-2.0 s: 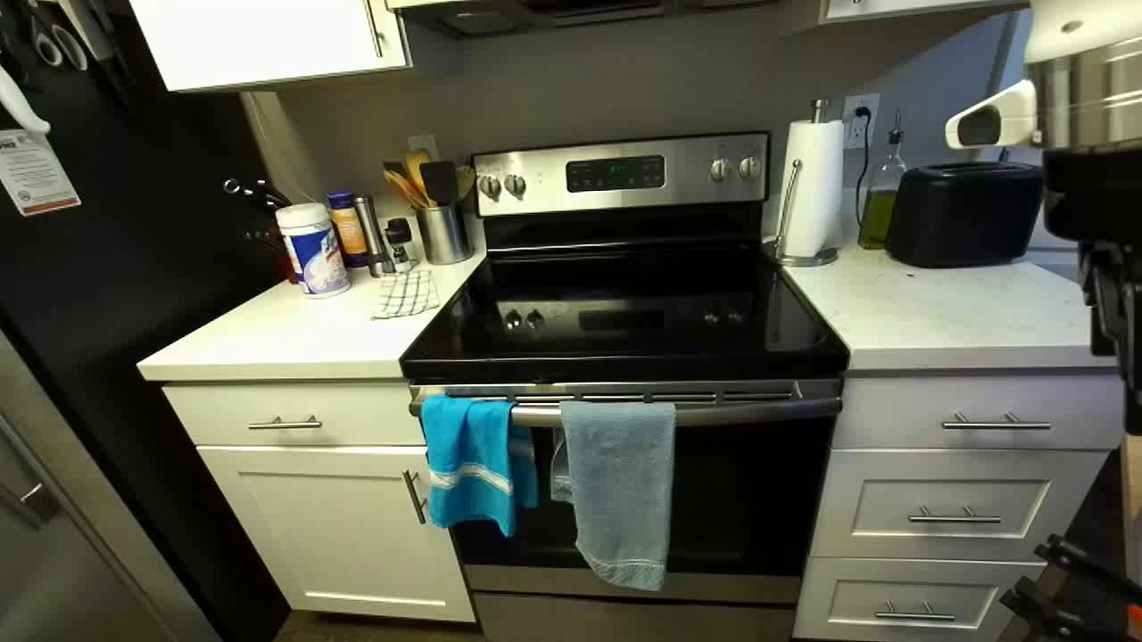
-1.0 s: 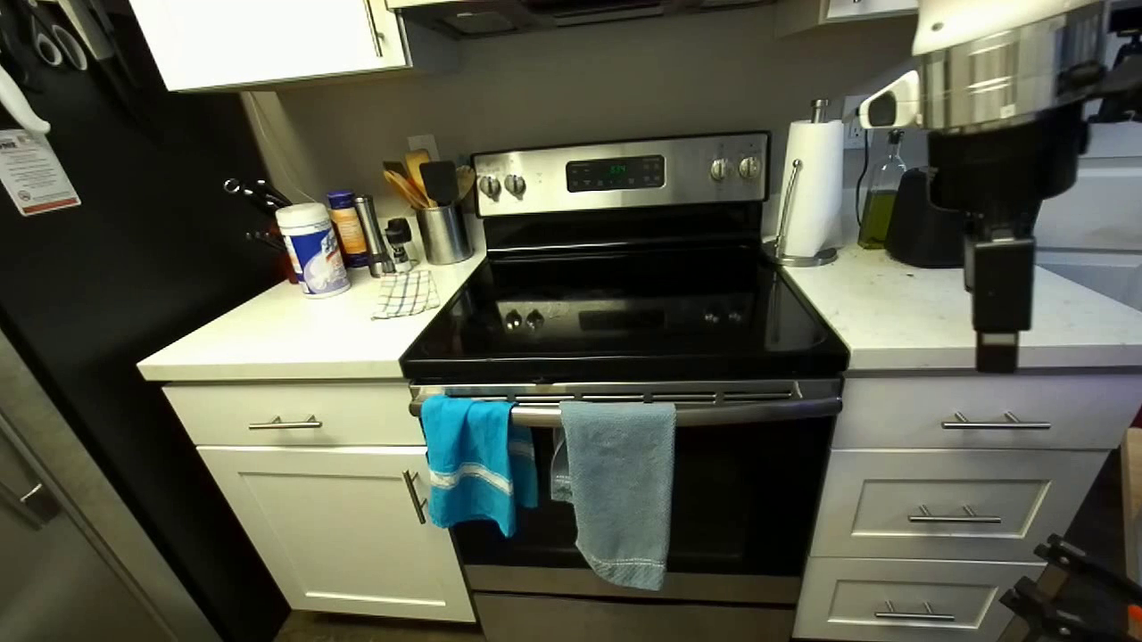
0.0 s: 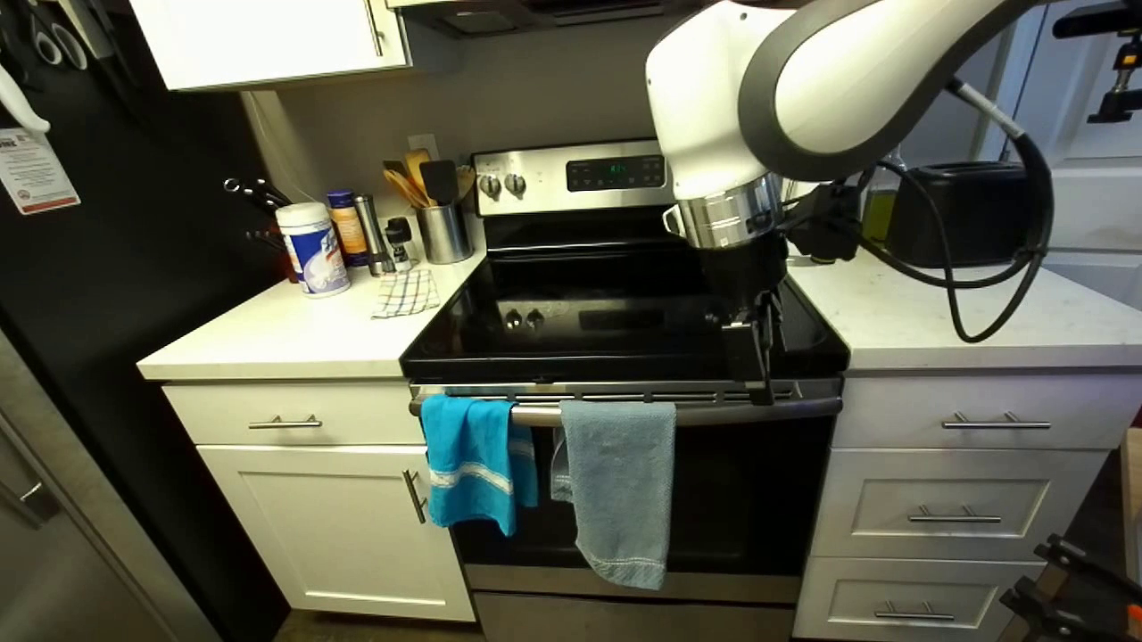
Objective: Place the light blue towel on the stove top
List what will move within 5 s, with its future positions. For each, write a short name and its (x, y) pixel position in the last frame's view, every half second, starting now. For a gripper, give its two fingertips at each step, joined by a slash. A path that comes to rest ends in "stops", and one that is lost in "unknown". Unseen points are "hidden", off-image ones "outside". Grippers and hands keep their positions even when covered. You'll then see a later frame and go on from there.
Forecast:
gripper: (776, 353)/(764, 400) (732, 369)/(716, 412) (708, 367)/(691, 409) (672, 341)/(658, 382) (664, 338)/(652, 379) (664, 339)/(652, 380) (648, 359)/(637, 402) (618, 365)/(608, 409) (614, 372)/(608, 416) (609, 379)/(605, 423) (607, 389)/(603, 433)

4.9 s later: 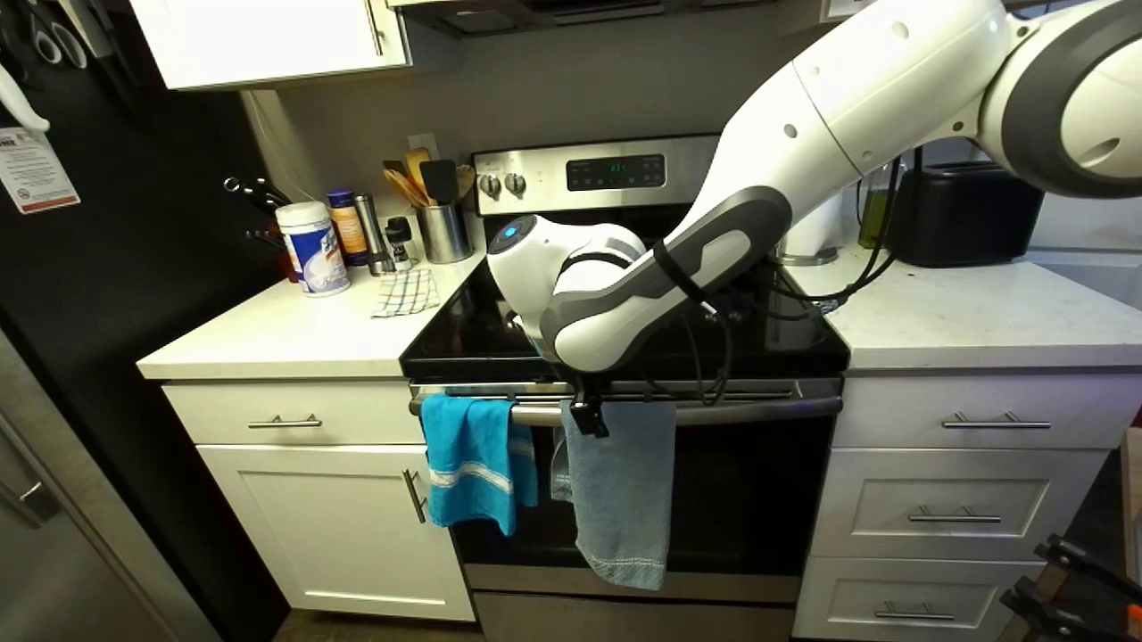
gripper: (606, 388)/(603, 432) (610, 397)/(608, 442) (612, 404)/(611, 444) (613, 407)/(612, 425) (613, 407)/(612, 423) (585, 371)/(583, 387) (585, 359)/(582, 383) (599, 356)/(593, 398) (604, 376)/(595, 418) (604, 382)/(595, 424) (609, 396)/(602, 431)

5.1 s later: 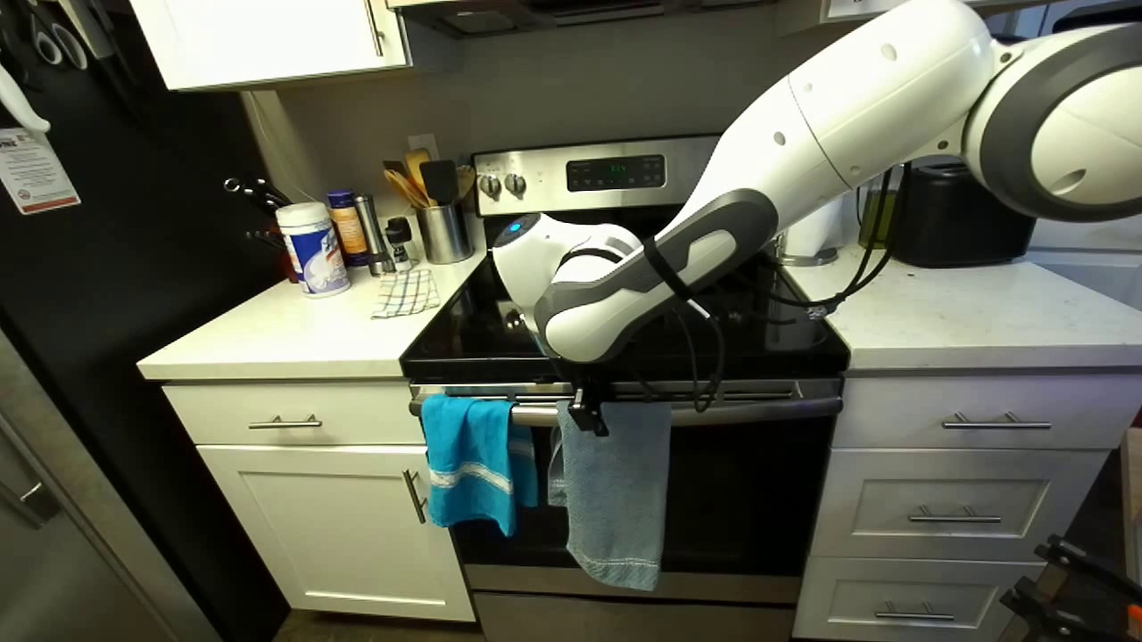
light blue towel: (612, 489) (612, 489) (603, 485) (593, 473) (590, 448) (595, 422) (605, 392) (618, 360) (628, 339) (638, 321) (644, 309)
gripper: (609, 398)/(603, 431) (609, 404)/(606, 416) (600, 406)/(600, 408) (591, 392)/(590, 395) (594, 347)/(593, 350) (603, 315)/(602, 317) (619, 295)/(618, 297) (641, 264)/(639, 266) (656, 251)/(655, 252) (666, 241)/(665, 242) (673, 235)/(672, 236)

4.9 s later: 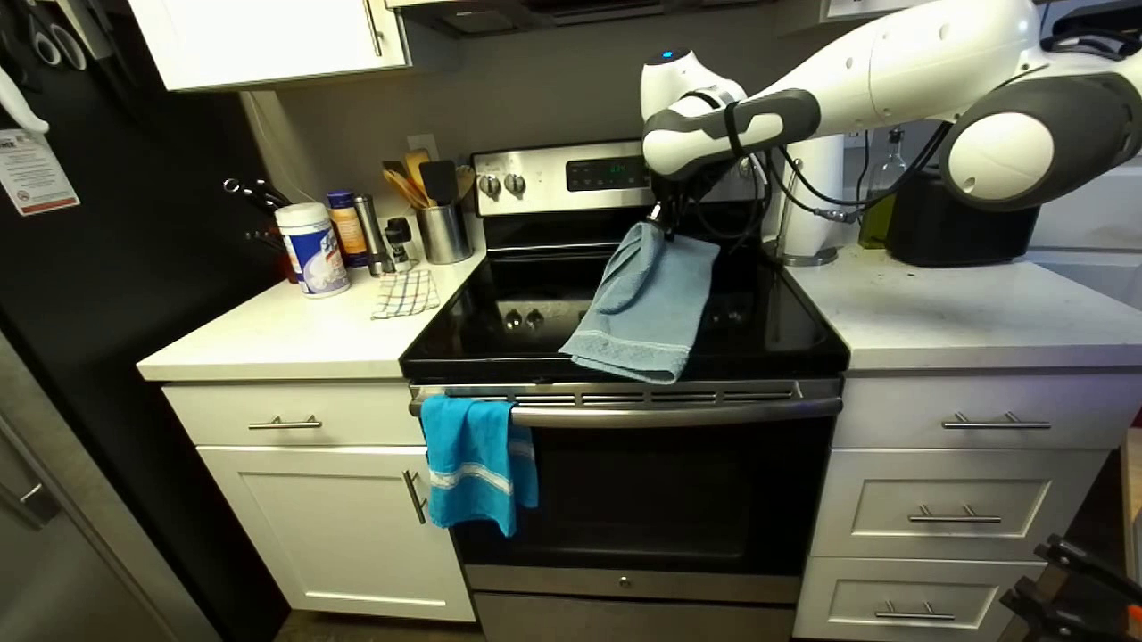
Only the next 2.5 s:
gripper: (672, 236)/(671, 237) (681, 222)/(674, 229) stops

